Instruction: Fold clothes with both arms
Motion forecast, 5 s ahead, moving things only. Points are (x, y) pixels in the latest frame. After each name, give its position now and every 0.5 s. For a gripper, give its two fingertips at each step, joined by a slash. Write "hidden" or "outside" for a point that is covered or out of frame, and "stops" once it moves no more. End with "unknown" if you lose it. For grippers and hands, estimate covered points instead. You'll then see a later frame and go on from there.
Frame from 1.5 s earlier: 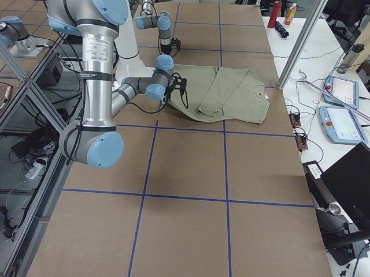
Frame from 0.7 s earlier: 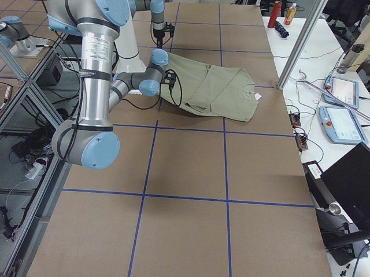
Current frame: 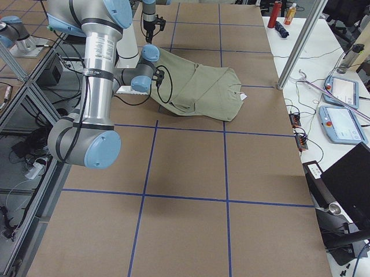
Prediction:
olive green shirt: (198, 88) (203, 90) (208, 92) (211, 92) (213, 92) stops
robot's left gripper: (150, 47)/(150, 47) (164, 45)/(164, 46) (189, 43)/(189, 43) (209, 48)/(209, 48) (224, 53)/(224, 54) (227, 59)/(227, 59) (227, 60)/(227, 60) (228, 60)/(228, 60) (228, 60)/(228, 60) (229, 57)/(229, 62) (228, 54)/(229, 61)
robot's right gripper: (139, 86)/(139, 87) (158, 88)/(158, 89) (185, 91)/(185, 91) (212, 96)/(212, 97) (225, 102)/(225, 102) (231, 107)/(231, 107) (233, 110)/(233, 110) (233, 110)/(233, 110) (232, 109)/(232, 111) (233, 102)/(230, 115) (215, 105)/(212, 118)

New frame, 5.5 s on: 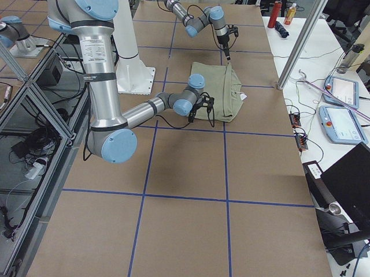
olive green shirt: (214, 92) (214, 92) (214, 92) (212, 92) (200, 95) (191, 97) (181, 100) (175, 101) stops
robot's left gripper: (228, 53)/(229, 60) (228, 53)/(228, 60) (228, 53)/(228, 60) (228, 53)/(228, 60) (227, 52)/(228, 59) (227, 51)/(227, 58) (221, 54)/(221, 60) (205, 60)/(206, 65) (190, 64)/(193, 70) (184, 67)/(187, 74) (185, 68)/(188, 74)
robot's right gripper: (196, 109)/(192, 121) (192, 111)/(189, 121) (190, 114)/(189, 118) (186, 113)/(186, 113) (159, 107)/(159, 107) (132, 103)/(132, 103) (136, 93)/(133, 101) (160, 86)/(155, 98) (171, 82)/(165, 95) stops

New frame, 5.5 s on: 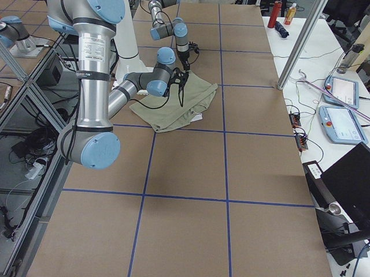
olive green shirt: (175, 101) (175, 101) (185, 97) (196, 93) (204, 90) (207, 90) (211, 90) stops
robot's left gripper: (185, 70)/(187, 74) (187, 71)/(187, 72) (198, 66)/(199, 66) (213, 63)/(213, 63) (229, 64)/(229, 64) (243, 69)/(243, 69) (248, 70)/(249, 71) (251, 61)/(253, 67) (244, 56)/(244, 63) (236, 50)/(235, 56) (233, 48)/(232, 54)
robot's right gripper: (173, 82)/(166, 95) (173, 83)/(167, 96) (174, 83)/(168, 96) (175, 83)/(169, 96) (176, 83)/(169, 96) (176, 83)/(169, 96) (176, 84)/(169, 97) (182, 85)/(175, 98) (188, 85)/(182, 96) (190, 85)/(186, 95) (184, 87)/(182, 97)

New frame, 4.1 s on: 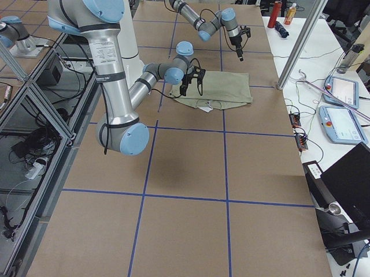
robot's left gripper: (241, 55)/(242, 61) (234, 49)/(234, 55) (232, 48)/(232, 54) (232, 48)/(231, 54) (231, 50)/(230, 56) (230, 51)/(229, 57) stops
robot's right gripper: (189, 84)/(184, 95) (188, 86)/(185, 96) (183, 88)/(181, 97) (179, 90)/(178, 99) (177, 92)/(177, 100) (177, 93)/(176, 101) (177, 94)/(176, 102) (177, 97)/(176, 105) (176, 101)/(175, 109) (179, 96)/(179, 104) (185, 92)/(185, 100)

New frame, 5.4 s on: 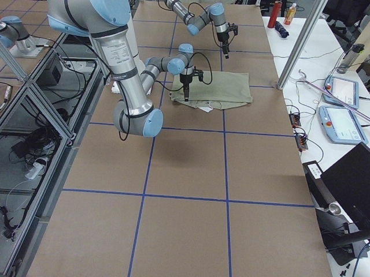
robot's right gripper: (186, 94)/(186, 101) (184, 95)/(185, 102) (183, 96)/(184, 104) (183, 98)/(184, 106) (185, 102)/(185, 111) (186, 103)/(186, 111) (191, 96)/(191, 105) (200, 97)/(201, 106) (205, 95)/(207, 104) (209, 97)/(210, 106) (211, 100)/(212, 108)

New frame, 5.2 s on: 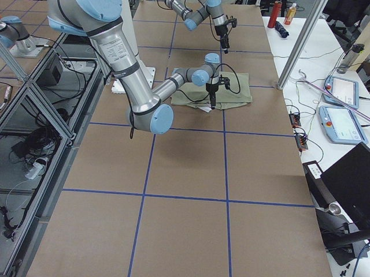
robot's left gripper: (228, 49)/(227, 54) (228, 49)/(227, 54) (228, 49)/(227, 53) (229, 48)/(228, 52) (230, 47)/(228, 52) (229, 47)/(227, 52) (228, 48)/(227, 52) (228, 48)/(227, 52) (228, 48)/(227, 52) (220, 52)/(219, 56) (200, 57)/(201, 60)
robot's right gripper: (211, 101)/(213, 109) (212, 104)/(214, 113) (213, 105)/(215, 114) (218, 97)/(221, 106) (217, 97)/(219, 106) (214, 99)/(216, 108) (215, 101)/(217, 110) (217, 106)/(219, 115) (221, 104)/(223, 113) (218, 93)/(220, 103) (201, 86)/(201, 97)

